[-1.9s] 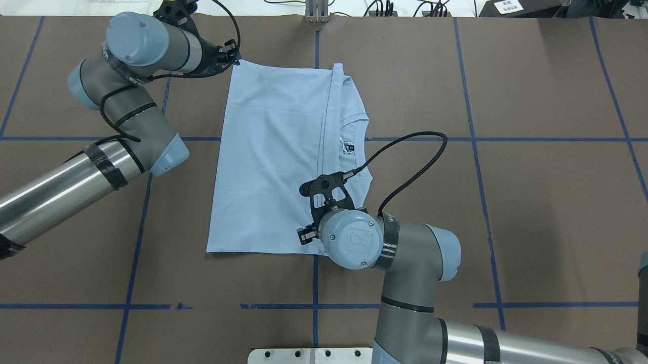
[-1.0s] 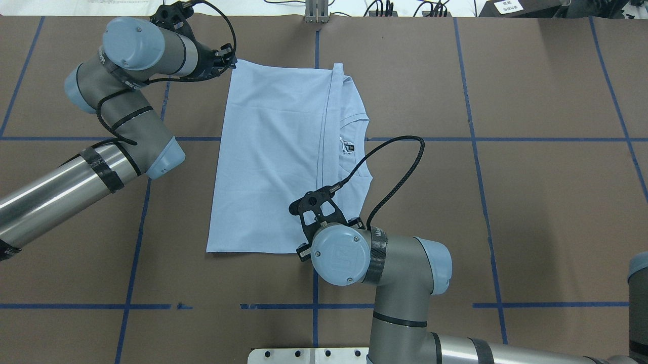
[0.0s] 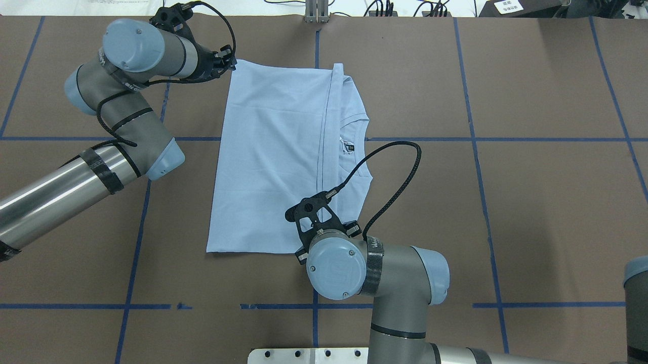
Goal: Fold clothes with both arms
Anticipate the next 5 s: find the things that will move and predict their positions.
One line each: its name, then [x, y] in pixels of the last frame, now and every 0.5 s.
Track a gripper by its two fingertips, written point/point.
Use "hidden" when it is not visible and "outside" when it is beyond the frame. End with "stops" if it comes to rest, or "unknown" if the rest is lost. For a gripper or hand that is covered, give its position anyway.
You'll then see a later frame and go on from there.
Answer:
light blue T-shirt: [289, 161] [289, 161] [296, 164] [298, 166] stops
robot's left gripper: [219, 74]/[234, 66] [220, 74]/[235, 67] [224, 77]/[239, 69] [226, 76]/[241, 69] [228, 76]/[242, 68] [230, 73]/[245, 65] stops
robot's right gripper: [318, 241]/[334, 232] [332, 234]/[332, 233] [355, 237]/[356, 237] [367, 243]/[379, 237] [379, 242]/[400, 231] [348, 204]/[369, 195] [338, 193]/[359, 185] [342, 195]/[351, 191] [348, 196]/[348, 196] [357, 194]/[357, 194] [365, 199]/[372, 196]

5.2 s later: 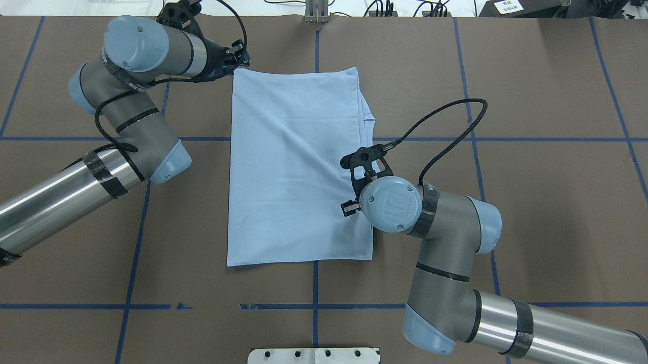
robot's right gripper: [362, 201]/[377, 195] [352, 198]/[379, 197] [346, 205]/[371, 219] [346, 206]/[370, 228] [346, 209]/[369, 232] [346, 214]/[369, 237] [347, 217]/[368, 237] [349, 221]/[365, 236] [347, 228]/[362, 240] [353, 235]/[354, 235] [354, 226]/[355, 227]

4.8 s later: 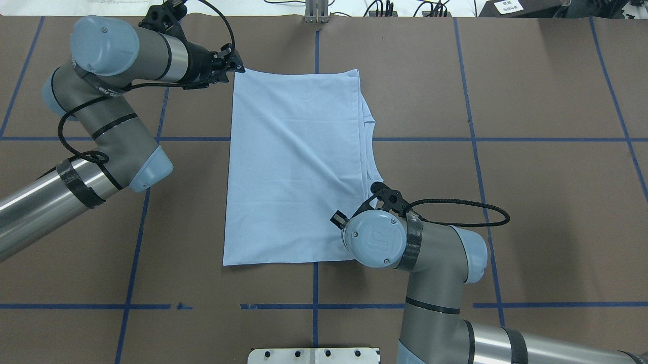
light blue T-shirt: [301, 169] [304, 170] [306, 174] [308, 177] [309, 179] [309, 179] [309, 179] [310, 181] [318, 201] [321, 200] [322, 179]
robot's left gripper: [228, 77]/[243, 68] [234, 83]/[249, 71] [250, 165]/[266, 148] [237, 241]/[255, 225] [231, 259]/[251, 242] [232, 277]/[252, 261] [234, 278]/[251, 264] [244, 271]/[245, 270] [258, 281]/[258, 280] [277, 287]/[278, 286] [278, 210]/[278, 209]
robot's right gripper: [353, 229]/[354, 230] [358, 228]/[359, 229] [360, 237]/[361, 238] [363, 243]/[364, 244] [363, 244]/[364, 245] [363, 244]/[364, 245] [362, 245]/[363, 246] [362, 245]/[363, 245] [374, 268]/[375, 269] [378, 260]/[379, 261] [375, 188]/[376, 189]

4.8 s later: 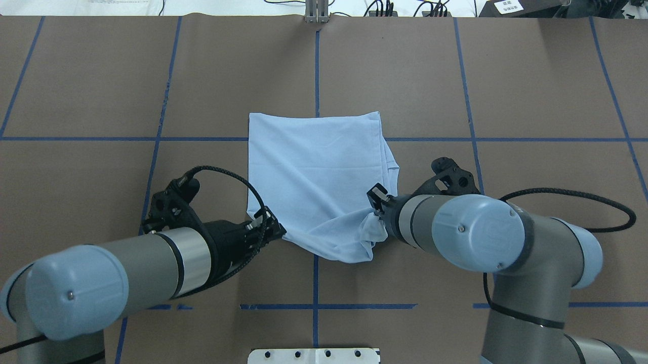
light blue T-shirt: [321, 183] [323, 170] [322, 167] [320, 164] [320, 160] [319, 157] stops
robot's left gripper: [283, 237]/[284, 236] [267, 174]/[268, 174] [263, 148]/[264, 147] [256, 107]/[257, 107] [227, 74]/[247, 63] [207, 84]/[237, 75] [88, 46]/[123, 53] outside outside outside outside
robot's right gripper: [378, 210]/[379, 211] [370, 154]/[371, 155] [361, 131]/[361, 132] [360, 115]/[363, 119] [371, 67]/[397, 87] [418, 71]/[449, 85] [535, 67]/[570, 69] [637, 79]/outside outside outside outside

